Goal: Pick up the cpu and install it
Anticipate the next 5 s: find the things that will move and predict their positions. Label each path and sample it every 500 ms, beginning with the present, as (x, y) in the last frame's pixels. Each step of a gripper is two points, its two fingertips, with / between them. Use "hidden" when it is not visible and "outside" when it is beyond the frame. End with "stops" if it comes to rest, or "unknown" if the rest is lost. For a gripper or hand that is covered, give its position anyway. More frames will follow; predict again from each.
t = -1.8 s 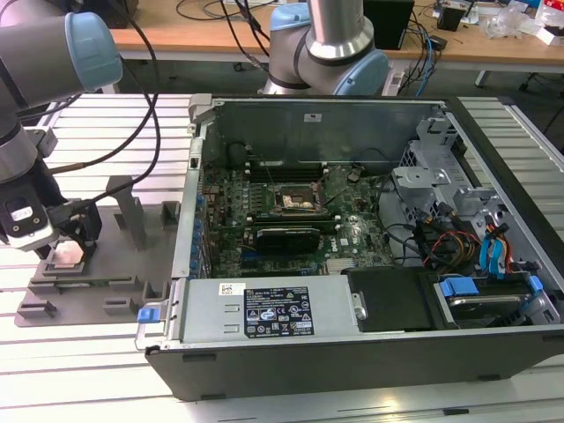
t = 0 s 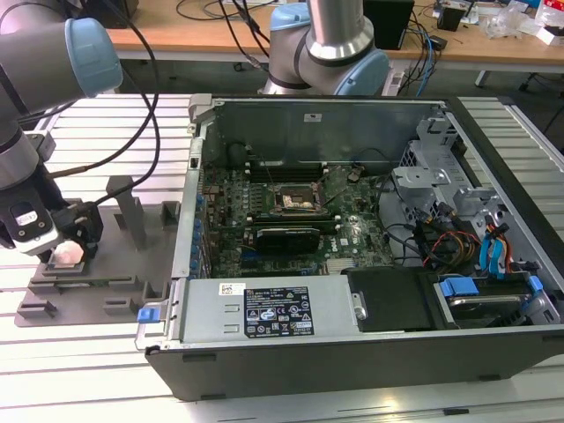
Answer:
square silver CPU chip: (68, 253) (68, 253) (69, 253) (68, 252) (66, 250) (63, 247) (60, 244) (57, 241) (54, 238) (51, 234) (48, 229)
gripper: (99, 257)/(58, 261) (98, 258)/(60, 261) (94, 259)/(65, 262) (94, 259)/(65, 262) (93, 257)/(63, 259) (91, 253)/(60, 256) (89, 251)/(58, 253) (87, 247)/(56, 250) (85, 244)/(53, 247) (82, 240)/(50, 243) (79, 236)/(47, 239)

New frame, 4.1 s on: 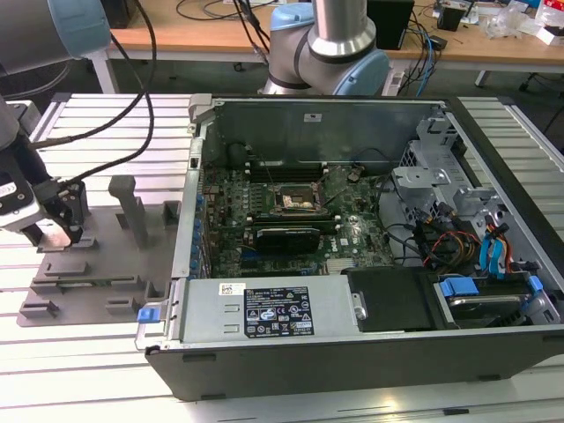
square silver CPU chip: (54, 237) (50, 233) (47, 228) (44, 224) (41, 219) (38, 215) (34, 210) (32, 206) (29, 203) (25, 198) (22, 193)
gripper: (85, 244)/(53, 247) (82, 239)/(49, 242) (79, 235)/(46, 238) (78, 232)/(45, 235) (75, 227)/(41, 230) (71, 222)/(37, 225) (69, 218)/(34, 221) (65, 213)/(30, 216) (63, 209)/(27, 212) (60, 205)/(24, 208) (58, 201)/(21, 204)

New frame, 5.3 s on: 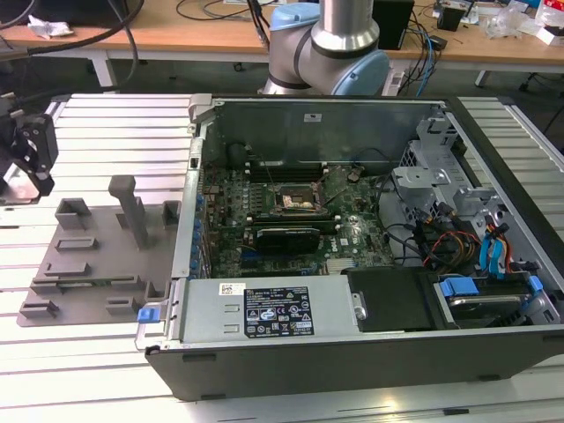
square silver CPU chip: (19, 190) (15, 181) (11, 171) (7, 161) (4, 146) (1, 130) (0, 122) (2, 120) (13, 121) (26, 122) (40, 125)
gripper: (56, 199)/(19, 201) (54, 195)/(16, 198) (50, 186)/(12, 189) (46, 173)/(7, 175) (41, 159)/(1, 162) (35, 147)/outside (29, 135)/outside (35, 134)/outside (52, 134)/(10, 137) (67, 134)/(25, 136) (83, 134)/(42, 136)

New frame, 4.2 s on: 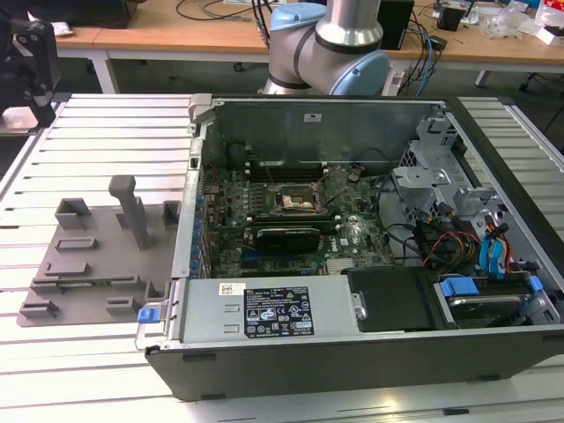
square silver CPU chip: (18, 121) (32, 123) (46, 126) (60, 128) (75, 131) (88, 135) (100, 139) (113, 144) (127, 146) (142, 146) (152, 146)
gripper: (56, 134)/(14, 137) (75, 134)/(34, 136) (87, 134)/(46, 136) (95, 135)/(54, 137) (107, 141)/(67, 143) (115, 146)/(75, 148) (125, 152)/(87, 154) (137, 156)/(100, 158) (153, 156)/(116, 158) (167, 156)/(130, 158) (178, 156)/(141, 158)

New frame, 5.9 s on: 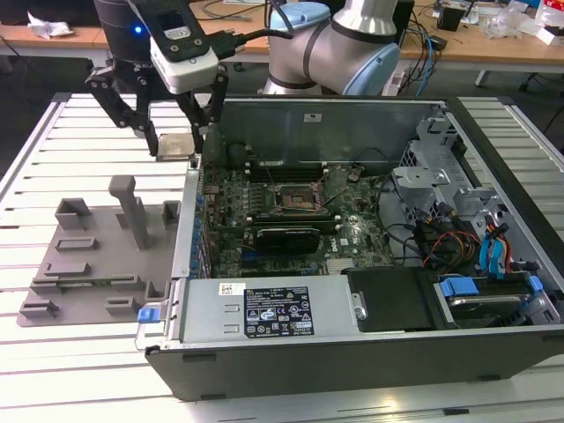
square silver CPU chip: (175, 146) (194, 147) (212, 148) (228, 149) (235, 150) (242, 152) (250, 153) (256, 155) (261, 156) (266, 157) (271, 159)
gripper: (197, 156)/(160, 158) (220, 156)/(184, 159) (238, 157)/(203, 160) (248, 158)/(213, 160) (256, 158)/(221, 161) (262, 159)/(227, 162) (268, 160)/(233, 163) (274, 162)/(239, 164) (279, 163)/(245, 166) (284, 164)/(250, 167) (288, 166)/(254, 168)

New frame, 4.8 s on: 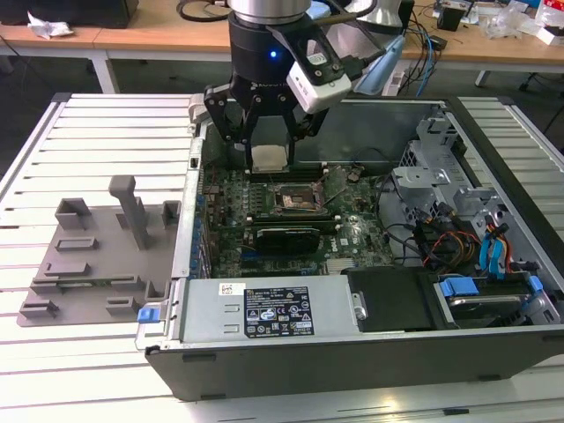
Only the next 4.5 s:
square silver CPU chip: (269, 159) (274, 160) (278, 162) (283, 165) (289, 168) (298, 167) (303, 168) (303, 170) (303, 172) (302, 176)
gripper: (286, 165)/(253, 168) (291, 166)/(258, 169) (296, 168)/(262, 170) (300, 170)/(266, 172) (304, 175)/(272, 177) (312, 172)/(281, 174) (317, 173)/(287, 175) (317, 175)/(287, 177) (317, 178)/(287, 180) (316, 180)/(287, 183)

